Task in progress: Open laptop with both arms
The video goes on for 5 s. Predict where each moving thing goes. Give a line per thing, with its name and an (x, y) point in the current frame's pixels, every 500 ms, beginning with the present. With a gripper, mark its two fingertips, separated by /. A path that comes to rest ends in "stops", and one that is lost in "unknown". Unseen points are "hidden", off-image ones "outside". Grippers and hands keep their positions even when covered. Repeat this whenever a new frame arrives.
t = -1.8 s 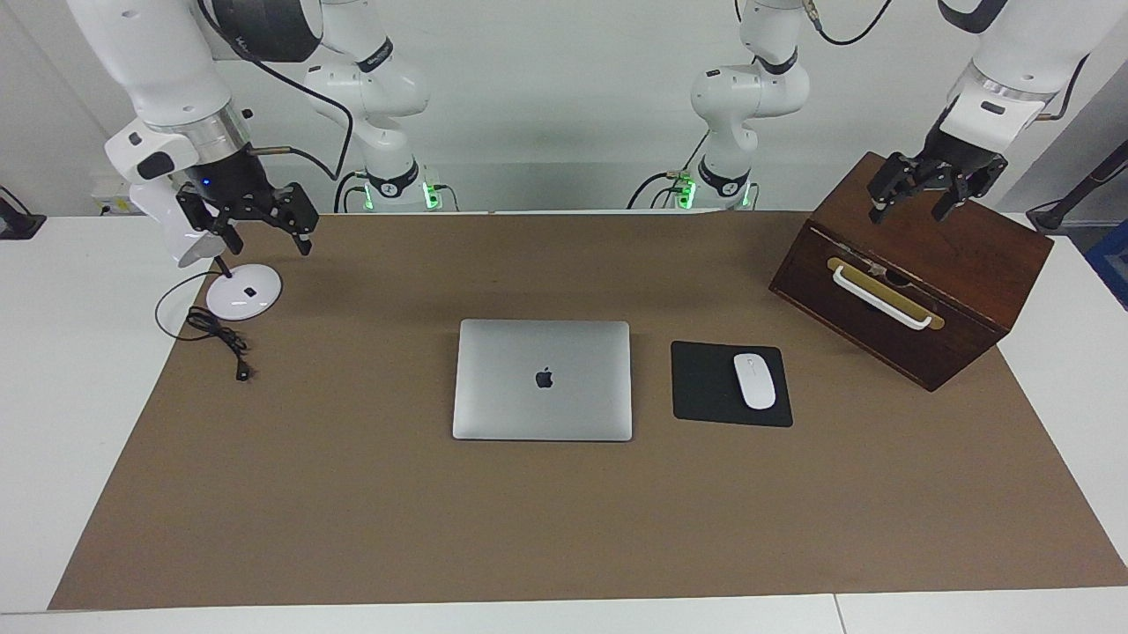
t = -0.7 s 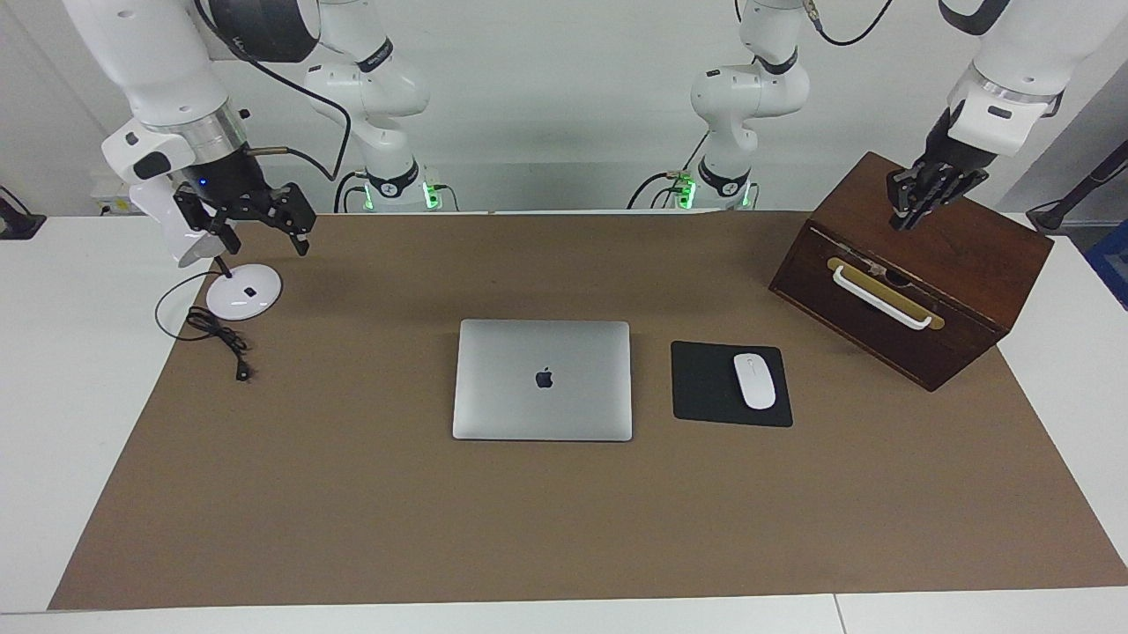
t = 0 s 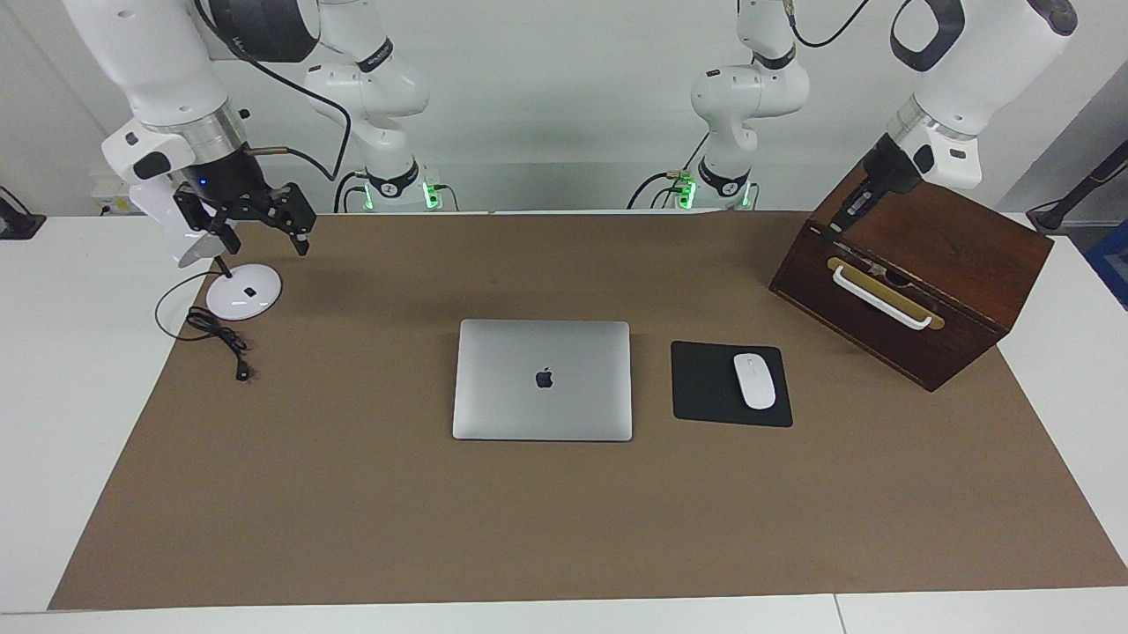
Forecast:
robot's left gripper: (818, 237)/(819, 236) (772, 256)/(772, 256) (732, 268)/(732, 268) (686, 282)/(685, 282) (661, 293)/(660, 293) (648, 310)/(648, 309) (637, 327)/(637, 326) (627, 343)/(626, 342) (623, 352)/(623, 352) stops
robot's right gripper: (239, 250)/(302, 251) (239, 250)/(302, 251) (253, 250)/(317, 250) (347, 248)/(412, 238) (422, 236)/(481, 218) (449, 260)/(494, 234) (483, 279)/(509, 252) (513, 293)/(524, 268) (523, 307)/(528, 285) (539, 311)/(538, 290) (542, 316)/(539, 295)

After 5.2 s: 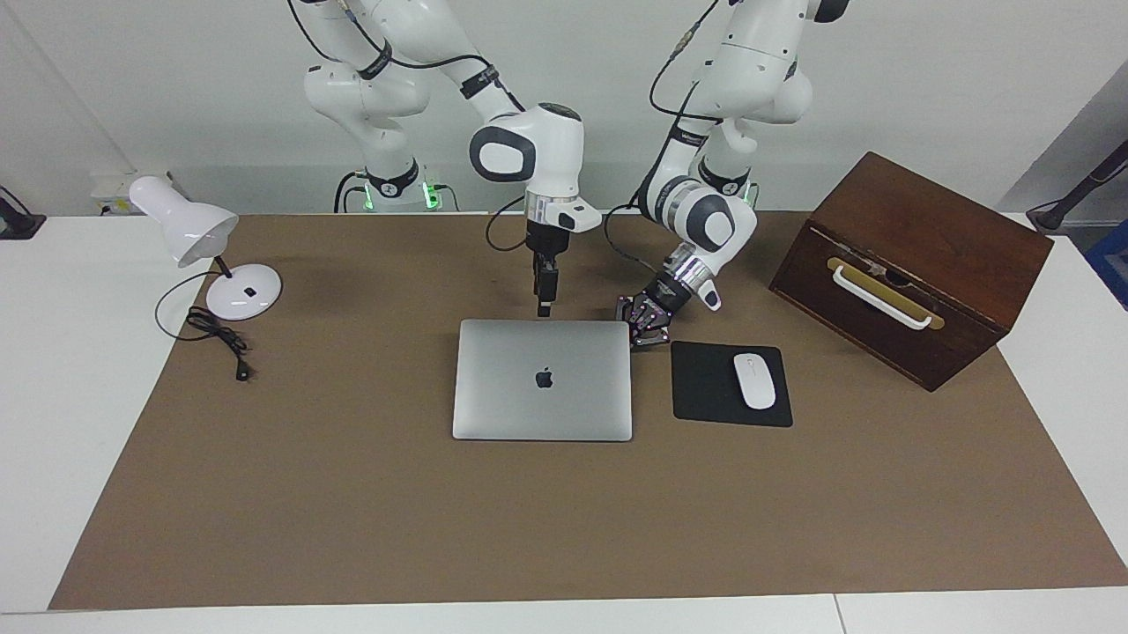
robot's right gripper: (544, 316)/(540, 296) (541, 320)/(537, 300) (541, 327)/(537, 307) (539, 335)/(534, 315) (542, 343)/(538, 322) (543, 348)/(539, 326) (545, 350)/(542, 329) (540, 362)/(537, 338) (537, 369)/(535, 345) stops

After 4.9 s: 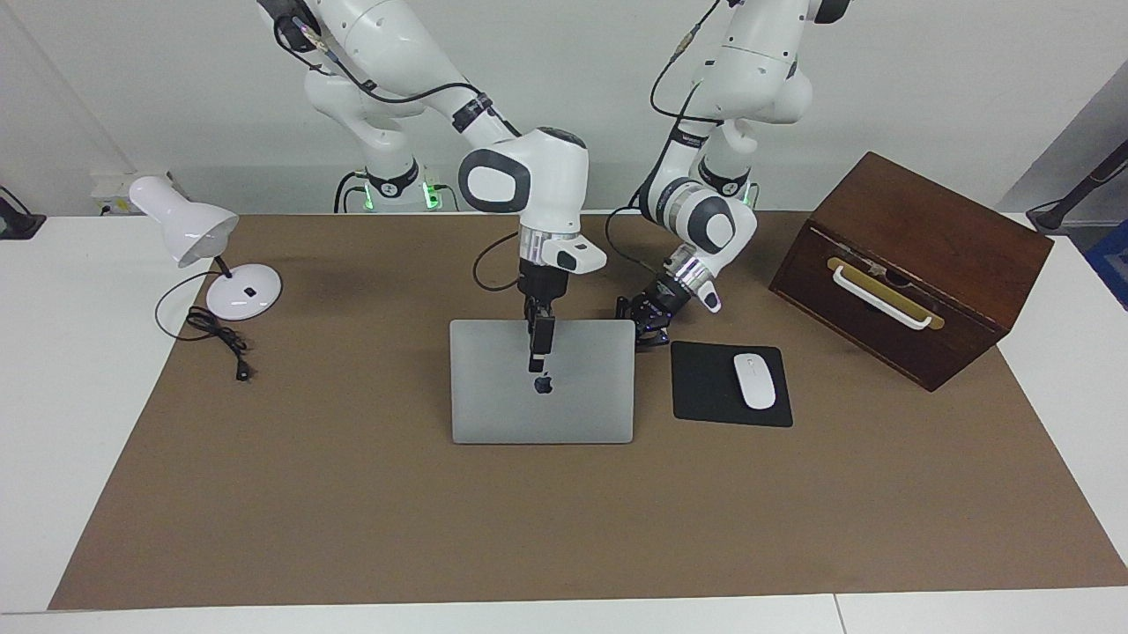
robot's right gripper: (536, 371)/(530, 349) (537, 372)/(530, 351) (536, 376)/(527, 357) (533, 381)/(525, 361) (538, 381)/(531, 362) (538, 386)/(532, 366) (539, 392)/(531, 372) (544, 394)/(536, 374) (544, 397)/(534, 379) (538, 399)/(531, 379) (524, 375)/(527, 353)

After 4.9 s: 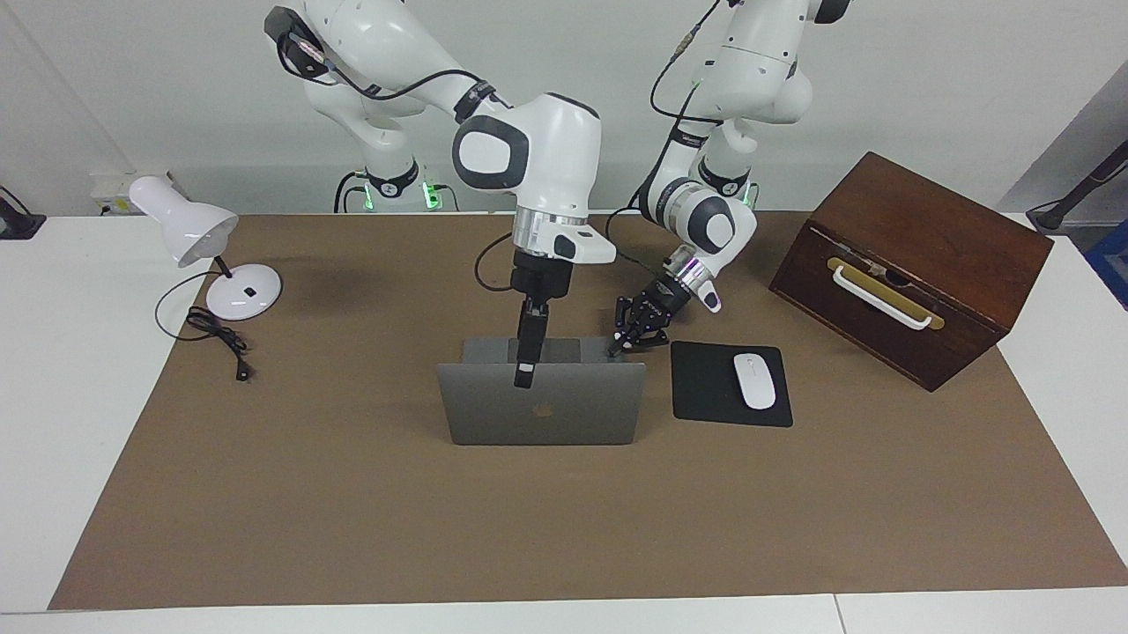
robot's left gripper: (614, 358)/(614, 357) (627, 364)/(627, 364) (651, 356)/(650, 356) (693, 355)/(692, 355) (794, 378)/(794, 377) (874, 398)/(874, 398) (897, 387)/(897, 387) (900, 312)/(900, 312) (877, 240)/(878, 240) (863, 251)/(893, 236) (827, 257)/(871, 243)
robot's right gripper: (523, 386)/(525, 363) (527, 325)/(535, 305) (497, 269)/(520, 249) (440, 236)/(482, 214) (369, 204)/(428, 182) (311, 192)/(383, 178) (254, 197)/(325, 189) (239, 215)/(304, 211) (250, 222)/(317, 220) stops

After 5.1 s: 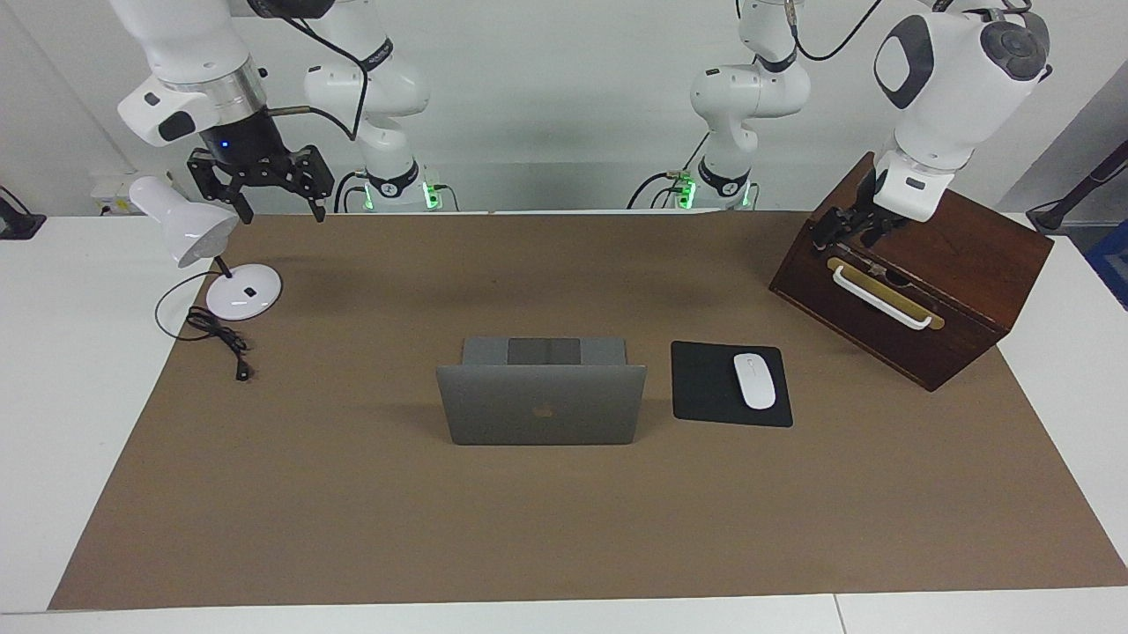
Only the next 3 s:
robot's left gripper: (821, 255)/(866, 243) (853, 253)/(901, 245) (851, 252)/(899, 244) (863, 250)/(912, 242) (864, 260)/(914, 251) (866, 254)/(919, 247) (849, 241)/(906, 237)

